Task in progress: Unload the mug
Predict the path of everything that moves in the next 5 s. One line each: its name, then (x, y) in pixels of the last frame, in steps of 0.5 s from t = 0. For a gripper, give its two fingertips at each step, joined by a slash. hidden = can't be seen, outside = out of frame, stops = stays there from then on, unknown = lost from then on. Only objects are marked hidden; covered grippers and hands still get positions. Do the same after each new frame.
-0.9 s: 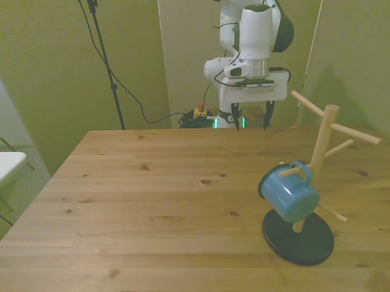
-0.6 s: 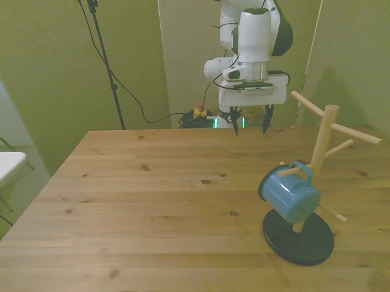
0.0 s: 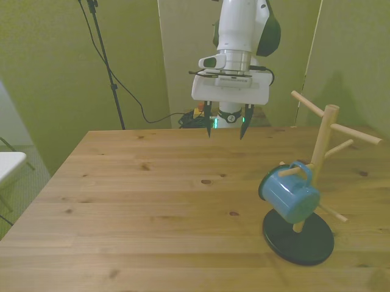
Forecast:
blue enamel mug: (289, 193) (289, 192) (289, 192) (289, 192) (289, 192) (289, 192) (289, 193) (291, 190) (293, 186) (285, 177) (266, 173)
gripper: (212, 135)/(240, 137) (200, 154)/(232, 157) (222, 169)/(260, 166) (236, 190)/(274, 185) (246, 206)/(284, 198) (250, 214)/(289, 205) (261, 212)/(284, 206) (271, 209)/(279, 207) (274, 200)/(274, 200) (268, 191)/(268, 191) (254, 182)/(254, 182)

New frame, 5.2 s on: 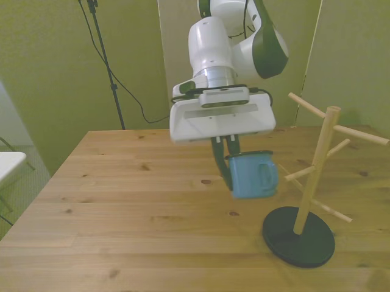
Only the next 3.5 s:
blue enamel mug: (252, 175) (196, 169) (225, 156) (227, 164) (225, 170) stops
gripper: (236, 186)/(236, 186) (178, 176)/(178, 176) (212, 162)/(212, 162) (214, 172)/(214, 172) (212, 175)/(212, 175) (208, 173)/(213, 173) (210, 147)/(227, 146) unknown

